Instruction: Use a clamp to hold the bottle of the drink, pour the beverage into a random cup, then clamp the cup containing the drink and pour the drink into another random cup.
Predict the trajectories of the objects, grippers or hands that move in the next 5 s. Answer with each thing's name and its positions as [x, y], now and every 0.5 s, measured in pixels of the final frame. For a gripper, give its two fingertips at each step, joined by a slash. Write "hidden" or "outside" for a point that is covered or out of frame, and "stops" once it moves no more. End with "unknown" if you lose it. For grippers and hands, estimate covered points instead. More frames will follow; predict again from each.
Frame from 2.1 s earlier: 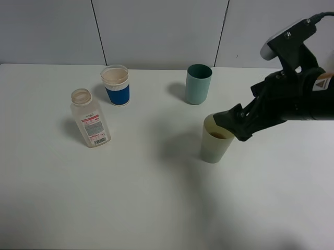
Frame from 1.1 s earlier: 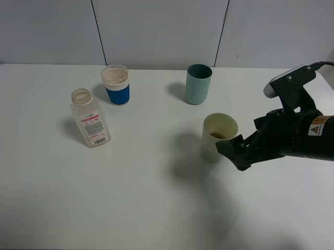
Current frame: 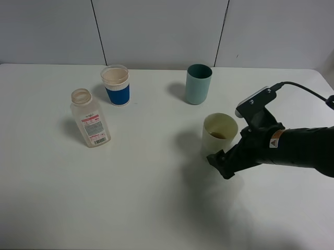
pale green cup: [217, 137] [217, 137] [217, 137] [217, 138] [216, 138] [217, 138] [234, 129] [252, 121] [270, 112] [269, 91] [268, 65]
black robot gripper: [207, 158]/[218, 153] [203, 159]/[224, 150] [199, 161]/[229, 148] [198, 159]/[230, 147] [199, 155]/[227, 145] [201, 151]/[225, 143] [217, 141]/[240, 136] [233, 132]/[256, 128] [249, 122]/[271, 120] [251, 99]/[271, 96] [250, 73]/[269, 68]

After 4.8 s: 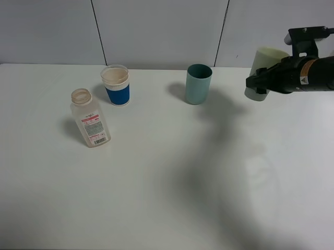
pale green cup: [264, 73] [271, 54] [242, 55] [237, 53] [233, 50] [231, 49] [230, 47] [231, 44] [232, 42] [232, 41] [233, 39]
black robot gripper: [248, 81]/[267, 77] [251, 63]/[270, 56] [223, 67]/[243, 58] [218, 69]/[239, 56] [214, 68]/[236, 53] [215, 68]/[235, 51] [216, 68]/[234, 48] [218, 66]/[235, 45] [220, 64]/[235, 41] [222, 62]/[236, 37] [224, 62]/[236, 35]

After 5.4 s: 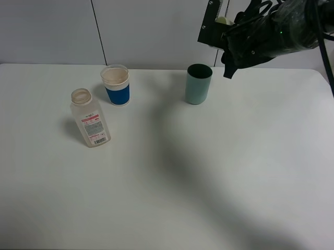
black robot gripper: [225, 61]/[236, 32] [226, 61]/[236, 30] [228, 60]/[236, 29] [229, 60]/[236, 28] [230, 60]/[236, 28] [231, 60]/[236, 27] [232, 60]/[235, 27] [234, 60]/[234, 26] [235, 59]/[233, 25] [239, 58]/[231, 25] [240, 57]/[232, 25]

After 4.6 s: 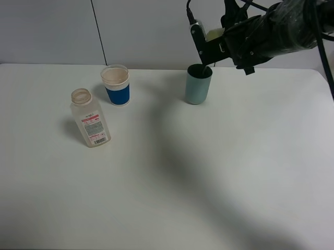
pale green cup: [233, 39] [234, 38] [234, 37] [233, 36] [213, 24] [170, 19] [171, 39] [175, 73] [171, 103] [170, 110] [169, 109]
black robot gripper: [240, 58]/[231, 25] [240, 57]/[232, 25] [230, 54]/[235, 31] [220, 50]/[238, 36] [198, 32]/[222, 28] [157, 31]/[182, 26] [154, 56]/[182, 47] [158, 87]/[184, 80] [157, 114]/[181, 108] [157, 121]/[180, 116] [156, 120]/[179, 115]

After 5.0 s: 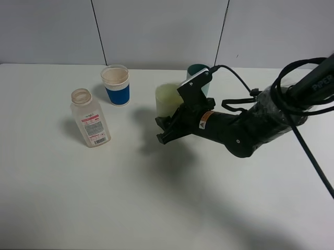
black robot gripper: [156, 120]/[179, 115] [156, 124]/[178, 119] [153, 121]/[178, 114] [150, 118]/[178, 110] [148, 116]/[178, 106] [180, 76]/[193, 70] [230, 43]/[237, 38] outside outside outside outside

